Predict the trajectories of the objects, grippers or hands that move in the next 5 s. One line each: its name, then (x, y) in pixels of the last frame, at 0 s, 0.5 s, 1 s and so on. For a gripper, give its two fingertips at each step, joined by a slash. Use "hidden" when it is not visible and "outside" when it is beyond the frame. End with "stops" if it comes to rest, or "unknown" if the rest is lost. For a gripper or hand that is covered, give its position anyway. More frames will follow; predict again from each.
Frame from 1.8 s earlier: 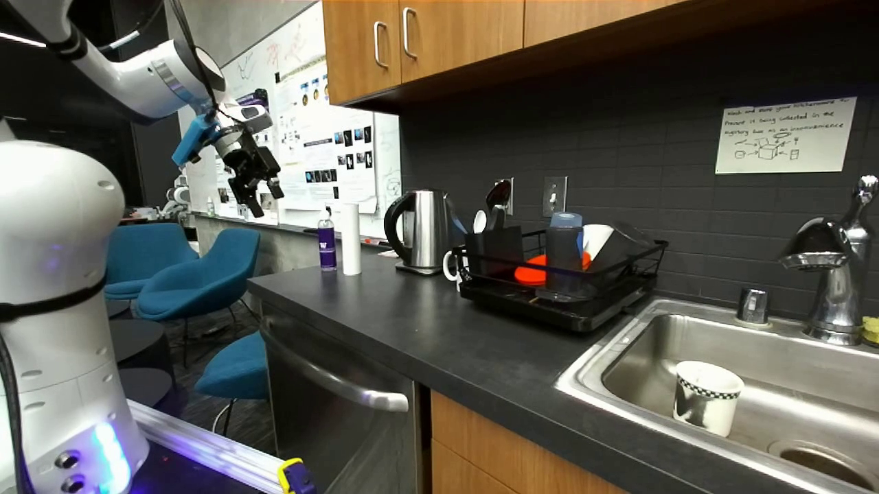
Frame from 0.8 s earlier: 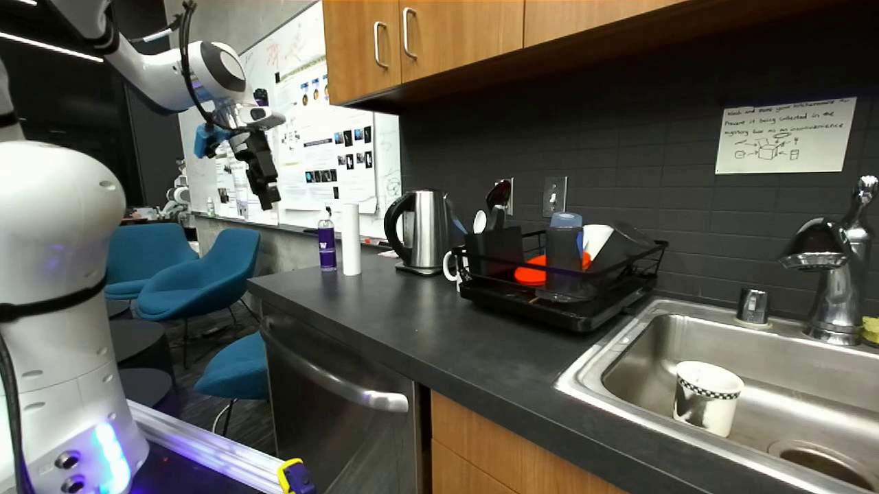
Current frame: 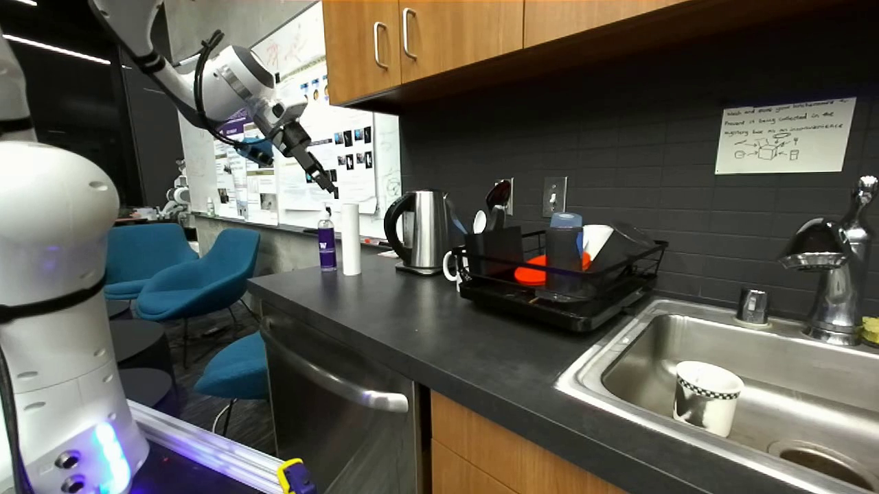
gripper: (329, 189)/(334, 193) (344, 200)/(352, 204) (352, 205)/(361, 209) (352, 205)/(361, 209) (353, 207)/(362, 211) (374, 216)/(382, 219) (409, 209)/(416, 214) (411, 221)/(412, 227) (410, 232)/(412, 236) (402, 243)/(408, 242) (410, 239)/(419, 235)

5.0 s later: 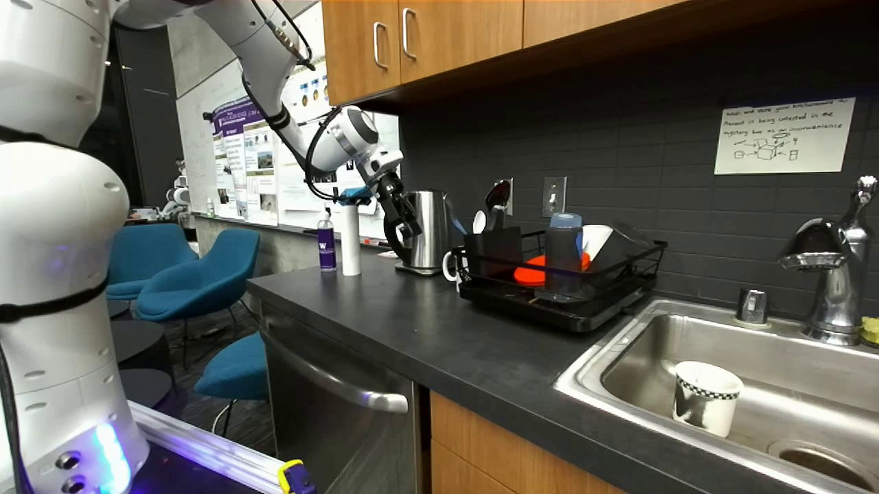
white mug with black logo: (470, 268) (470, 268) (470, 268) (470, 268) (470, 268) (469, 268) (467, 268) (463, 267) (447, 266) (410, 264) (374, 263)
gripper: (410, 239)/(419, 235) (414, 244)/(424, 240) (428, 241)/(439, 236) (438, 241)/(450, 236) (446, 255)/(461, 251) (444, 264)/(460, 260) (450, 266)/(456, 264) (448, 267)/(452, 267) (424, 278)/(426, 278) (386, 278)/(388, 278) (348, 273)/(350, 272)

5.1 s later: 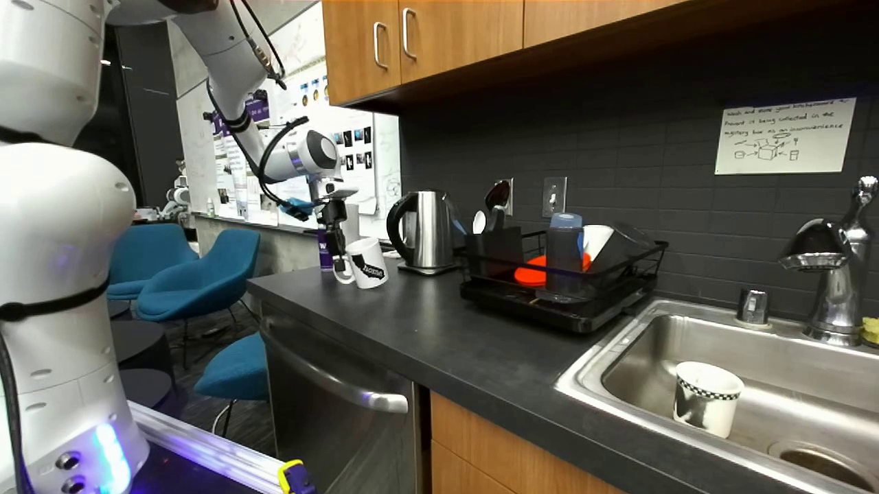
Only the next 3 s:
white mug with black logo: (364, 263) (350, 265) (343, 266) stops
gripper: (341, 272)/(342, 272) (327, 271)/(328, 271) (314, 268)/(315, 269) (312, 253)/(314, 256) (323, 231)/(316, 235) (338, 220)/(319, 223) (346, 221)/(319, 223)

